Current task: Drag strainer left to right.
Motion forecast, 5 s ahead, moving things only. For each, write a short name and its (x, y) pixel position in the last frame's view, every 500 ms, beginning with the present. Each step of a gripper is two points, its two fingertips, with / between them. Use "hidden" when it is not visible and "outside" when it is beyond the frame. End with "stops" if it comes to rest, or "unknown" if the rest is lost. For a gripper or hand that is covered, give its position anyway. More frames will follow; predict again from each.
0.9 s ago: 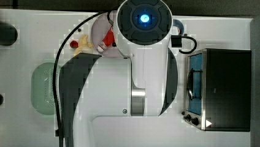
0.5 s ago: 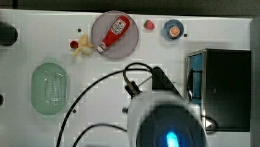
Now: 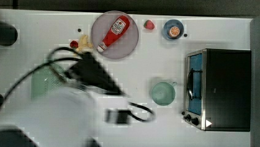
green oval strainer: (50, 88) (50, 88) (50, 88) (50, 88) (54, 88) (55, 88) (63, 88) (74, 87) (92, 85) (112, 86) (119, 85)
gripper: (109, 97)/(88, 72) (56, 104)/(42, 84) (40, 105)/(33, 84) (54, 99)/(52, 81) (69, 98)/(70, 82) (66, 96)/(66, 80) (71, 96)/(72, 79) (86, 96)/(88, 79) (105, 93)/(106, 77) (123, 95)/(125, 79) (129, 93)/(130, 77)

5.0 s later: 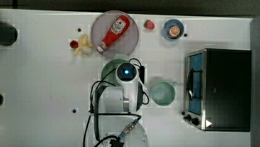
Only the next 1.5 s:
gripper: (129, 93)/(130, 77) (131, 89)/(128, 73) (124, 76)/(114, 58) (146, 55)/(125, 37)

